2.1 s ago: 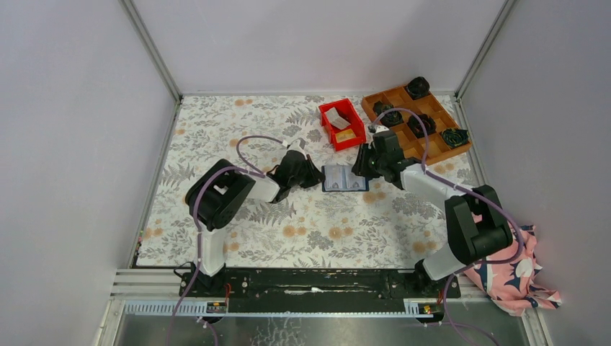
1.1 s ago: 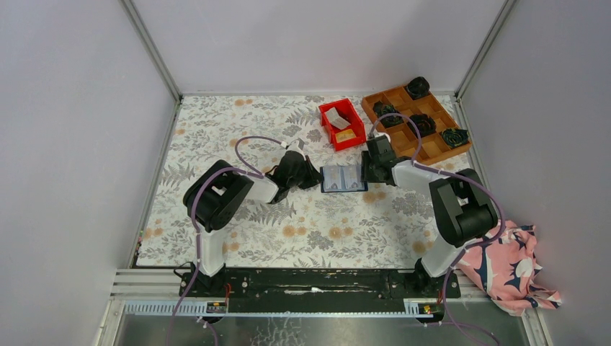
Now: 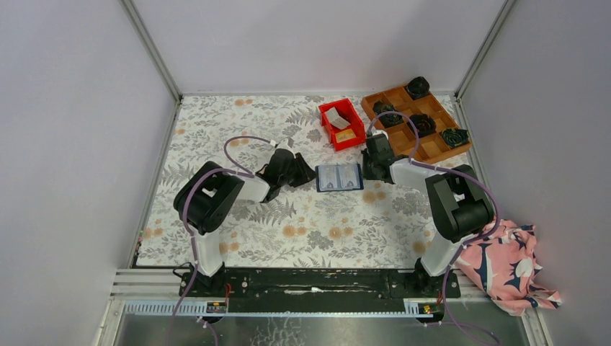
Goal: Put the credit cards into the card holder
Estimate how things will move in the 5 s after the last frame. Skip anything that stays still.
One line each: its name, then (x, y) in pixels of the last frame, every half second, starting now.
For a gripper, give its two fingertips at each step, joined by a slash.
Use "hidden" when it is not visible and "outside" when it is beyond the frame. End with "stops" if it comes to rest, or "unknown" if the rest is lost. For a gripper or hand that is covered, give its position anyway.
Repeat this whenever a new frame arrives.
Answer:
robot's left gripper: (312, 177)/(317, 175) (319, 174)/(324, 171) (321, 178)/(326, 176) (332, 172)/(336, 170) (344, 172)/(348, 170) (350, 182)/(354, 181) (346, 193)/(348, 192) stops
robot's right gripper: (366, 174)/(367, 174) (366, 174)/(367, 174) (366, 174)/(367, 174) (364, 175)/(364, 175) (356, 179)/(356, 179) (353, 181)/(354, 181) (355, 188)/(356, 188) (356, 187)/(357, 187) (356, 187)/(362, 186) (357, 183)/(361, 183) (358, 181)/(361, 181)

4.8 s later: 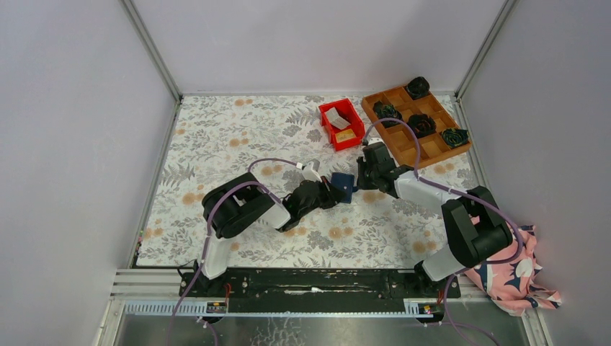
robot's left gripper: (345, 193)/(345, 193) (345, 193)/(345, 193) (346, 193)/(346, 193) (344, 193)/(345, 193) (342, 192)/(345, 191) (338, 185)/(342, 185) (326, 187)/(330, 187) stops
robot's right gripper: (358, 182)/(361, 182) (358, 181)/(361, 181) (359, 181)/(359, 181) (354, 182)/(354, 182) (349, 182)/(349, 182) (348, 181)/(348, 181) (346, 180)/(346, 180) (343, 181)/(343, 181) (341, 183)/(341, 183) stops

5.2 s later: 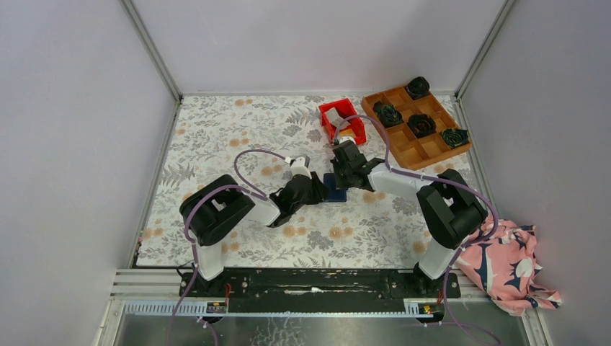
robot's left gripper: (324, 190)/(329, 190) (324, 190)/(329, 190) (324, 190)/(330, 190) (325, 191)/(331, 190) (325, 191)/(331, 190) (323, 192)/(330, 191) (320, 184)/(329, 183) (300, 176)/(315, 174) (268, 165)/(284, 160) (261, 168)/(277, 163) (261, 165)/(277, 161)
robot's right gripper: (337, 183)/(337, 183) (337, 183)/(337, 183) (337, 184)/(337, 184) (337, 185)/(337, 185) (338, 187)/(338, 187) (337, 189)/(337, 189) (336, 188)/(345, 188) (346, 172)/(364, 172) (383, 166)/(410, 172) (393, 172)/(419, 180) (399, 178)/(426, 188)

